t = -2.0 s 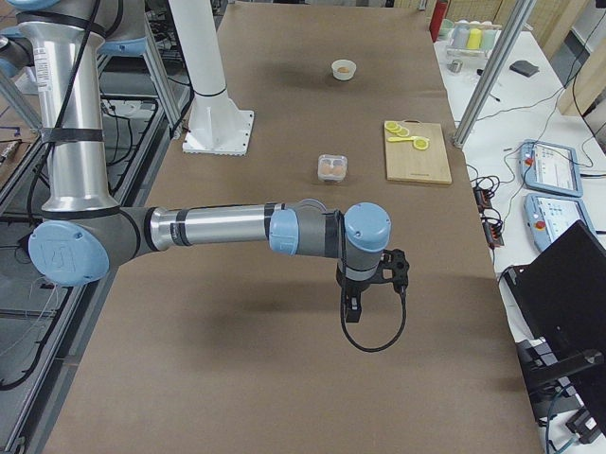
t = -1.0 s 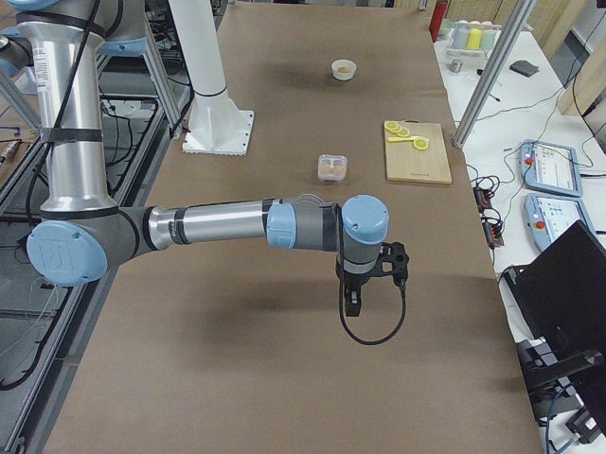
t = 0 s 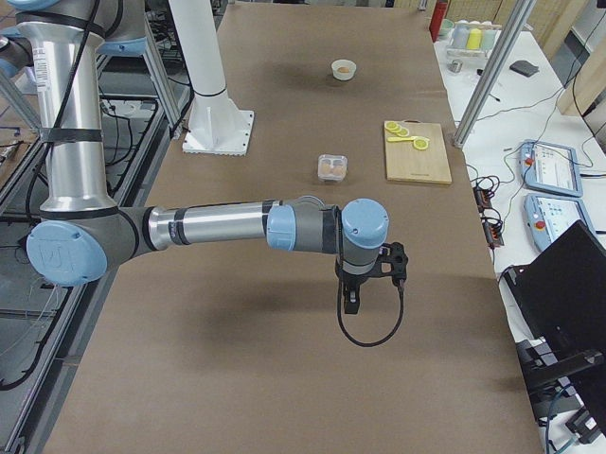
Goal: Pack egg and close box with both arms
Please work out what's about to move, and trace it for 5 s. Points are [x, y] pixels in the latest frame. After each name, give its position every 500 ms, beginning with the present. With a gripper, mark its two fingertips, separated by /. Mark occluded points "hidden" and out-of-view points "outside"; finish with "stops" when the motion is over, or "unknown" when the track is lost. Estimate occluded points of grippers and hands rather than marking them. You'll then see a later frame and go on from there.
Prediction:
robot's left gripper: outside outside outside [348, 6]/[349, 14] [347, 29]/[349, 37] [348, 42]/[350, 51] [347, 49]/[348, 59] [344, 57]/[345, 66] [343, 63]/[343, 72] [346, 68]/[346, 77] [346, 68]/[346, 77]

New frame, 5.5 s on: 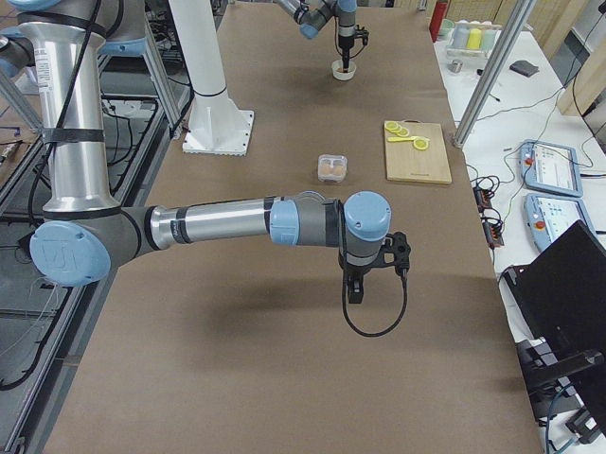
brown egg: [344, 70] [344, 70] [344, 70] [344, 70] [344, 70] [344, 70] [343, 64] [342, 59] [343, 80] [343, 100] [343, 119]
robot's left gripper: [345, 69]/[345, 77] [343, 69]/[342, 78] [340, 71]/[340, 78] [340, 71]/[340, 79] [340, 72]/[340, 79] [341, 73]/[341, 78] [340, 69]/[340, 74] [338, 60]/[338, 64] [359, 64]/[359, 68] [358, 92]/[357, 96] [339, 126]/[338, 129]
robot's right gripper: [351, 262]/[353, 296] [351, 262]/[353, 296] [351, 261]/[353, 295] [351, 261]/[353, 296] [352, 261]/[354, 295] [352, 262]/[354, 296] [353, 262]/[355, 296] [353, 260]/[355, 294] [354, 256]/[356, 290] [357, 247]/[360, 281] [360, 239]/[364, 272]

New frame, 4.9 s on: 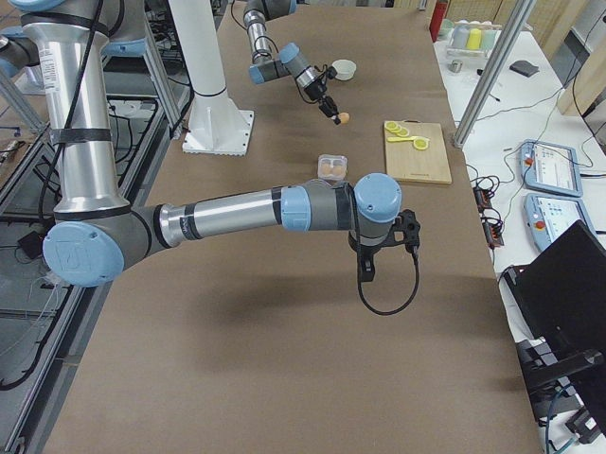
brown egg: [344, 117] [338, 129] [333, 141] [330, 149] [332, 149] [334, 149] hidden hidden hidden hidden hidden
robot's left gripper: [342, 122]/[340, 125] [339, 140]/[337, 143] [333, 150]/[331, 154] [327, 155]/[325, 159] [328, 156]/[326, 161] [332, 155]/[330, 159] [333, 154]/[331, 158] [331, 150]/[327, 158] [334, 140]/[330, 147] [342, 109]/[338, 115] [353, 76]/[352, 82]
robot's right gripper: [360, 240]/[363, 274] [360, 228]/[365, 261] [360, 218]/[363, 251] [359, 214]/[362, 248] [358, 214]/[361, 248] [358, 212]/[360, 245] [358, 211]/[360, 244] [358, 211]/[360, 244] [357, 204]/[358, 237] [353, 199]/[354, 230] [351, 205]/[353, 221]

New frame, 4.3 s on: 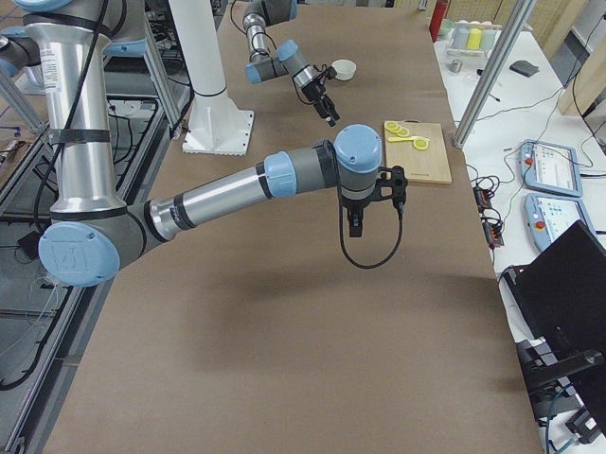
robot's left gripper: [338, 122]/[335, 128] [349, 84]/[347, 90] [356, 63]/[356, 68] [357, 60]/[357, 65] [357, 59]/[357, 63] [356, 55]/[356, 59] [356, 51]/[356, 54] [355, 51]/[355, 55] [355, 45]/[355, 51] [349, 34]/[349, 44] [348, 28]/[347, 38]
robot's right gripper: [354, 198]/[355, 230] [351, 203]/[353, 227] [356, 212]/[356, 212] [350, 209]/[350, 209] [340, 193]/[340, 193] [331, 178]/[331, 178] [328, 146]/[328, 146] [332, 118]/[332, 118] [351, 100]/[349, 115] [366, 127]/[366, 149] [374, 172]/[379, 192]

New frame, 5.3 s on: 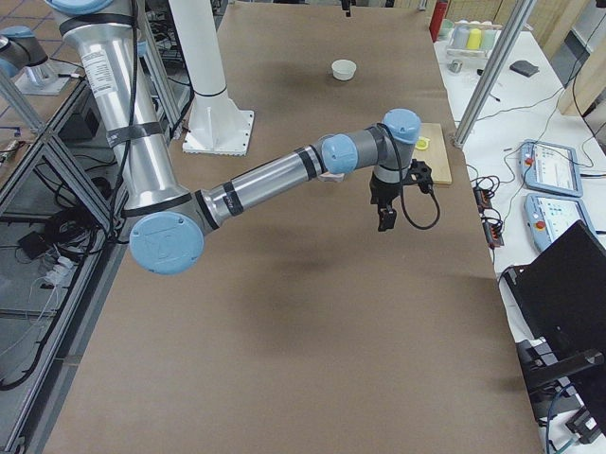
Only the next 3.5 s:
robot's left gripper: [353, 10]/[348, 20] outside/[346, 6] outside/[340, 8] outside/[342, 4] stops
robot's right gripper: [374, 206]/[382, 231] [365, 255]/[369, 287] [353, 276]/[354, 309] [354, 275]/[356, 308] stops

